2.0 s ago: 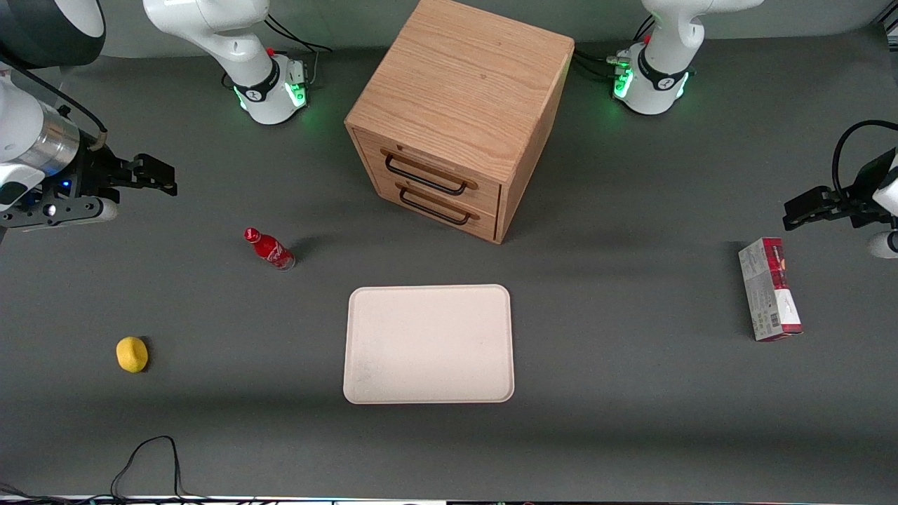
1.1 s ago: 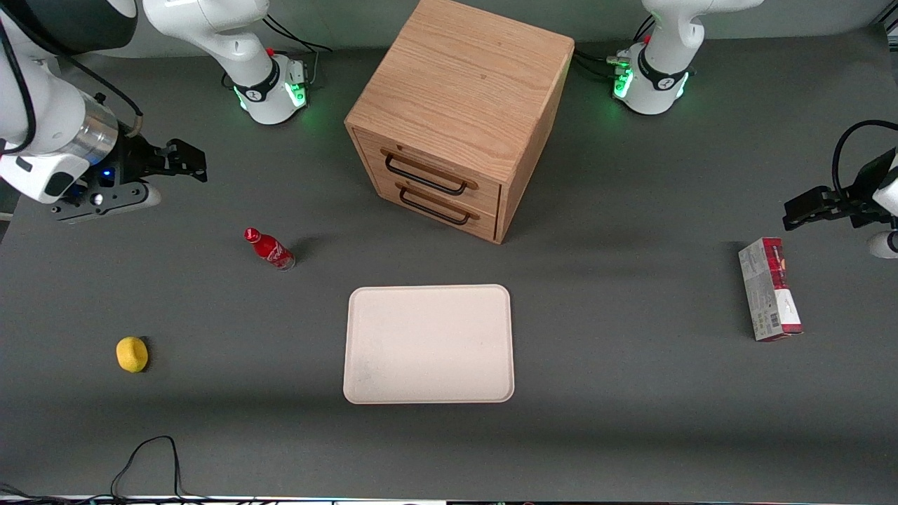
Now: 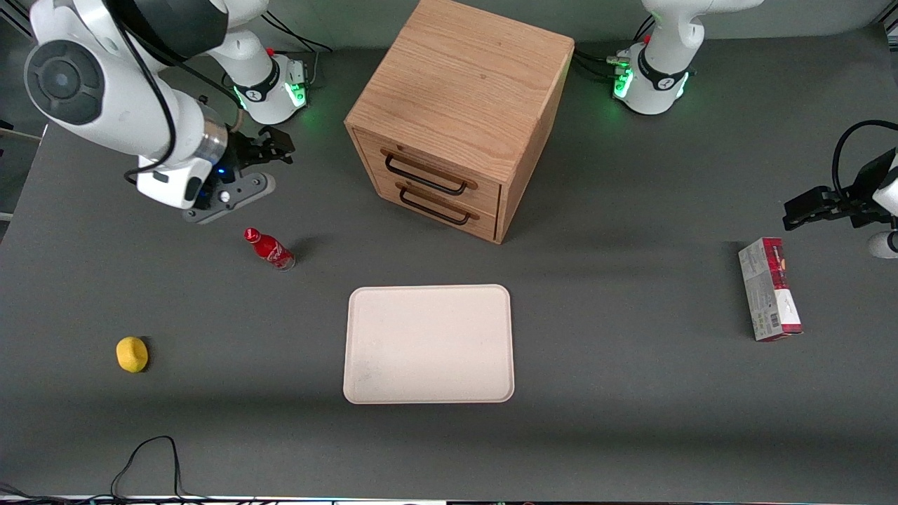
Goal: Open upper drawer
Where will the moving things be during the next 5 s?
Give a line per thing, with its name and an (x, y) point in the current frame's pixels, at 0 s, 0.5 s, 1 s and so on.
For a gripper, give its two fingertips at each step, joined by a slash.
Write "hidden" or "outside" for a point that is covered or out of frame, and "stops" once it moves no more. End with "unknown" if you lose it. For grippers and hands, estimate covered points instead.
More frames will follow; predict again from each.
gripper: (244, 182)/(288, 159) (301, 193)/(330, 153) (346, 208)/(368, 165) (379, 232)/(401, 189) (406, 245)/(427, 204) (408, 231)/(429, 190) (404, 224)/(425, 185) (401, 218)/(421, 179) stops

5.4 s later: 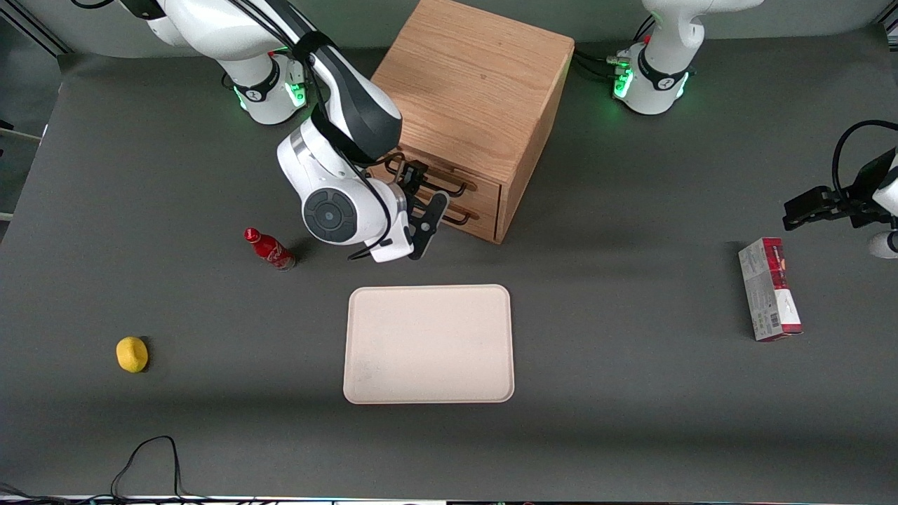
wooden upper drawer with black handle: (452, 121) (446, 133) (440, 146) (434, 158) (429, 167) (425, 176) (419, 186) (415, 195) (413, 199) (410, 203) (407, 209)
gripper: (405, 217)/(423, 178) (406, 237)/(425, 199) (394, 250)/(414, 211) (384, 266)/(406, 228) (381, 276)/(404, 239) (378, 288)/(401, 250) (370, 296)/(393, 260) (360, 302)/(384, 266) (358, 305)/(382, 269) (355, 310)/(380, 274) (352, 317)/(377, 281)

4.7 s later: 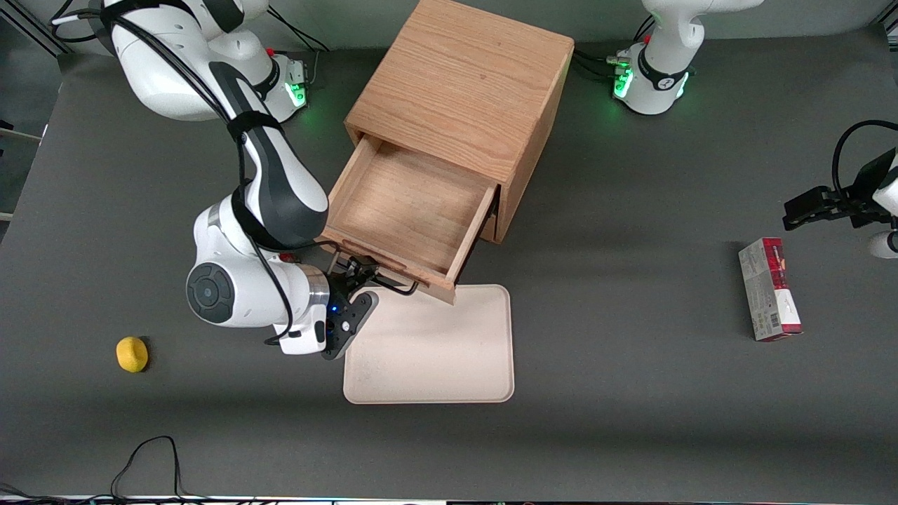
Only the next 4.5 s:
wooden upper drawer with black handle: (410, 205) (407, 211) (404, 217) (400, 225) stops
gripper: (354, 313)/(378, 277) (351, 320)/(376, 284) (347, 326)/(373, 291) (340, 335)/(366, 300) (337, 339)/(363, 305) (322, 338)/(349, 301) (272, 321)/(303, 285) (198, 269)/(242, 240) (160, 210)/(206, 198) (152, 207)/(199, 199)

